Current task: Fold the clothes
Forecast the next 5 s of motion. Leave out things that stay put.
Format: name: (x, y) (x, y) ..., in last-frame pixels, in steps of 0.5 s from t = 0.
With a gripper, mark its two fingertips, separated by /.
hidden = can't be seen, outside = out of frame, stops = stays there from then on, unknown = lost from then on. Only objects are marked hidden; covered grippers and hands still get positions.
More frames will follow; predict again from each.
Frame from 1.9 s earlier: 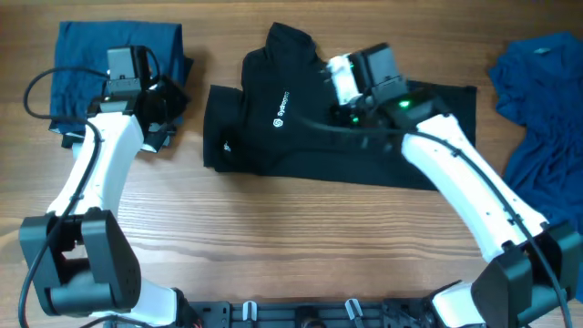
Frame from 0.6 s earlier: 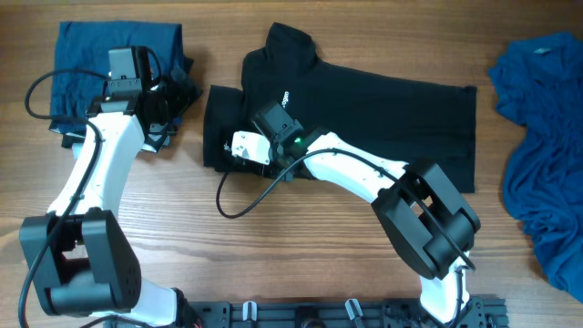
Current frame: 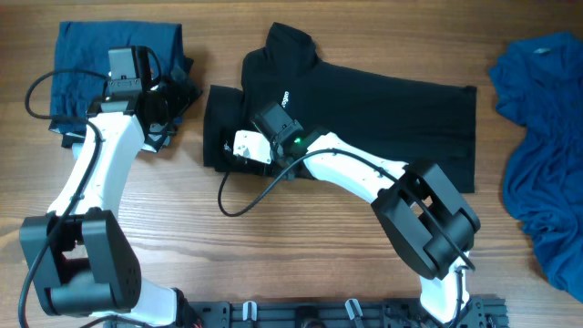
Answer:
robot's right gripper: (268, 166)/(271, 145) (300, 141)/(302, 137) (300, 158)/(300, 157) (295, 157)/(295, 157) (294, 152)/(295, 152) (303, 155)/(303, 155) (304, 137)/(304, 137) (307, 109)/(308, 109) (354, 129)/(354, 129) (354, 122)/(354, 122) (405, 133)/(409, 133)

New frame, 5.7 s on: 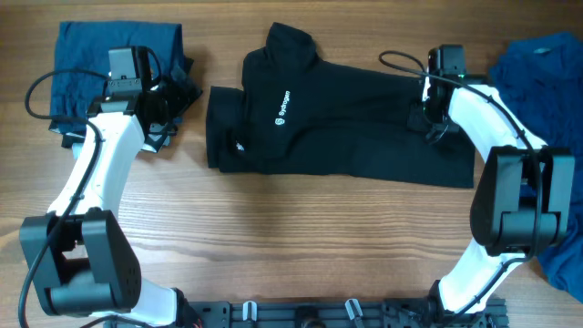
black T-shirt with white logo: (333, 118) (333, 118) (333, 118) (333, 118) (333, 118) (334, 118) (334, 118) (336, 116) (340, 111) stops
robot's right gripper: (422, 123)/(423, 123) (434, 145)/(435, 145) (450, 125)/(452, 125) (446, 139)/(448, 140) (439, 150)/(441, 151) (443, 134)/(445, 135) (462, 76)/(464, 77) (447, 94)/(448, 94) (455, 65)/(457, 66) (495, 83)/(521, 98) (471, 150)/(486, 162)

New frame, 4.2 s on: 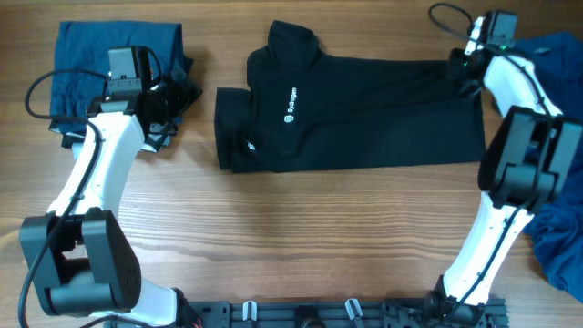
robot's left gripper: (166, 117)/(195, 88) (166, 118)/(195, 88) (166, 117)/(195, 88) (165, 117)/(195, 88) (206, 91)/(219, 82) outside (251, 58)/(263, 57) (249, 73)/(262, 72) (213, 80)/(231, 78) outside (247, 46)/(270, 50)
robot's right gripper: (450, 69)/(471, 73) (484, 127)/(502, 142) (476, 154)/(486, 162) (481, 146)/(514, 174) (520, 78)/(554, 113) stops

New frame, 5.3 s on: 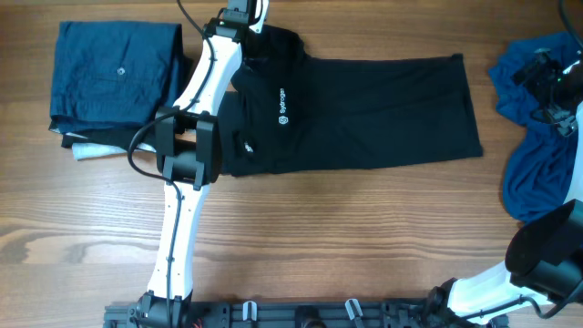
robot's right gripper: (520, 77)/(554, 112) (520, 77)/(554, 112) (521, 75)/(555, 110) (542, 39)/(573, 76) (493, 40)/(529, 45) (447, 55)/(485, 49) (441, 63)/(479, 56) (439, 69)/(475, 67) (446, 66)/(471, 66) (442, 69)/(472, 71) (434, 56)/(464, 53)

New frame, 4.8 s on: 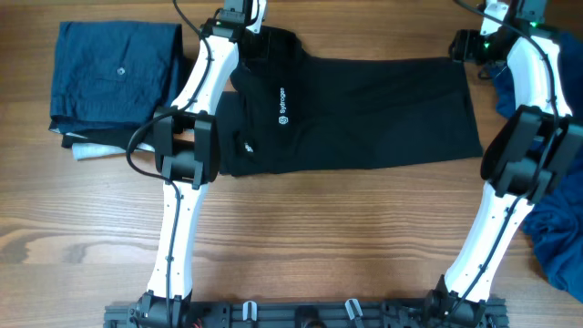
black T-shirt with white logo: (337, 110) (337, 110) (337, 110) (337, 110) (337, 110) (338, 109) (339, 109) (340, 125) (338, 134) (339, 138) (337, 139)
robot's left gripper: (260, 47)/(262, 48) (260, 48)/(262, 48) (260, 48)/(262, 48) (260, 48)/(262, 48) (260, 48)/(262, 48) (263, 48)/(263, 48) (254, 38)/(254, 38) (251, 80)/(251, 80) (251, 97)/(251, 97) (250, 143)/(250, 143) (239, 140)/(249, 138)
robot's right gripper: (449, 49)/(479, 52) (430, 52)/(460, 48) (437, 57)/(466, 57) (439, 65)/(465, 62) (437, 66)/(456, 60) (444, 61)/(444, 61) (449, 63)/(449, 63) (450, 91)/(451, 91) (464, 115)/(465, 115) (458, 143)/(458, 143) (460, 129)/(483, 138)

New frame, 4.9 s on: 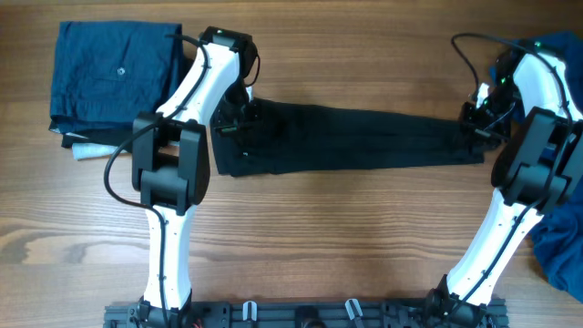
robot's left gripper: (245, 146)/(248, 146) (236, 105)/(243, 103) (267, 120)/(272, 119) (263, 123)/(269, 122) (259, 123)/(266, 121) (257, 122)/(264, 120) (252, 121)/(258, 119) (251, 121)/(258, 119) stops
robot's right gripper: (453, 144)/(472, 151) (447, 104)/(456, 107) (365, 120)/(365, 120) (361, 149)/(361, 149) (378, 156)/(378, 156) (397, 161)/(397, 161) (406, 142)/(406, 142) (436, 156)/(437, 156) (457, 149)/(457, 149) (461, 109)/(461, 109) (492, 122)/(505, 132)

